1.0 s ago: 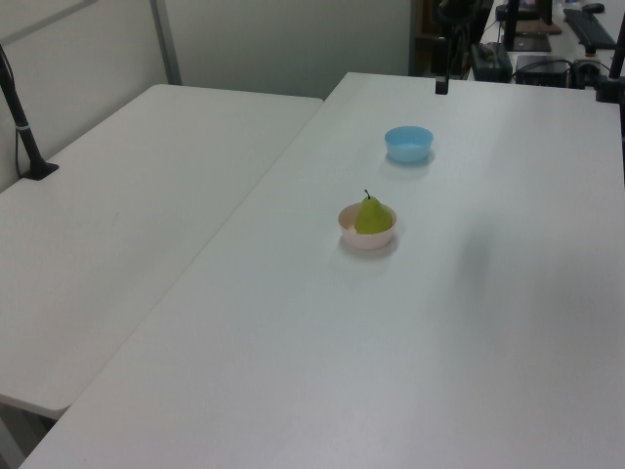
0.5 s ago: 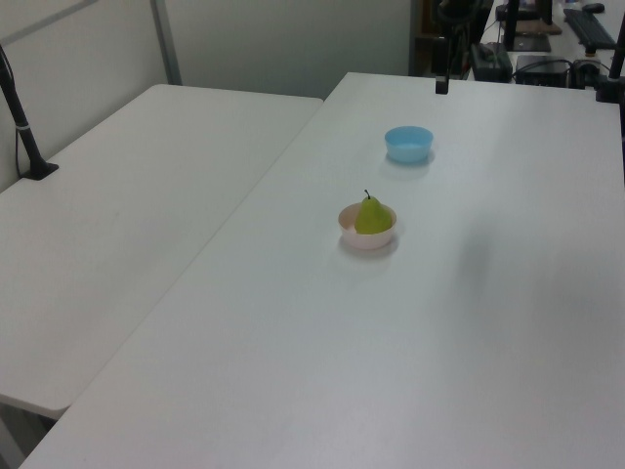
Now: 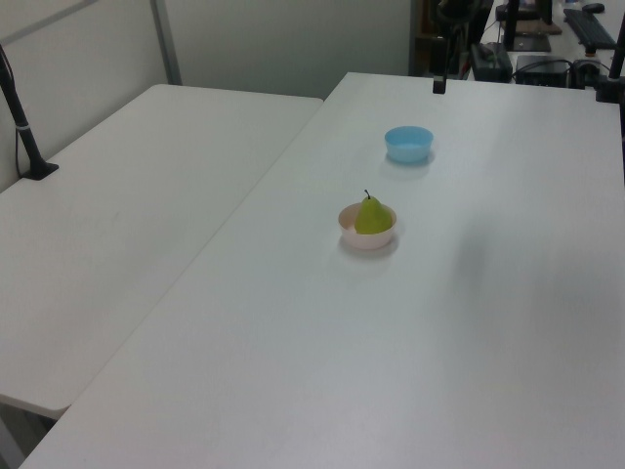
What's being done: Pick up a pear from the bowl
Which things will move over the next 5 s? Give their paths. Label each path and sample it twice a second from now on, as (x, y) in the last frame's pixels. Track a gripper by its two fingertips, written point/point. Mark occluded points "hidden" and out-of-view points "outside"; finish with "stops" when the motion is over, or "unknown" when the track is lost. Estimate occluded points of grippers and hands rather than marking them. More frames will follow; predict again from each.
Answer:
green pear: (373, 217) (373, 217) (373, 217) (373, 217) (373, 217) (372, 218) (370, 210) (372, 178) (379, 150) (387, 152) (387, 166)
gripper: (453, 75)/(440, 93) (429, 100)/(420, 120) (390, 166)/(384, 189) (377, 195)/(371, 220) (375, 202)/(368, 227) (372, 208)/(367, 230) (370, 207)/(365, 227) (372, 166)/(366, 186) (385, 129)/(376, 146) (400, 124)/(392, 140) (388, 159)/(381, 176)

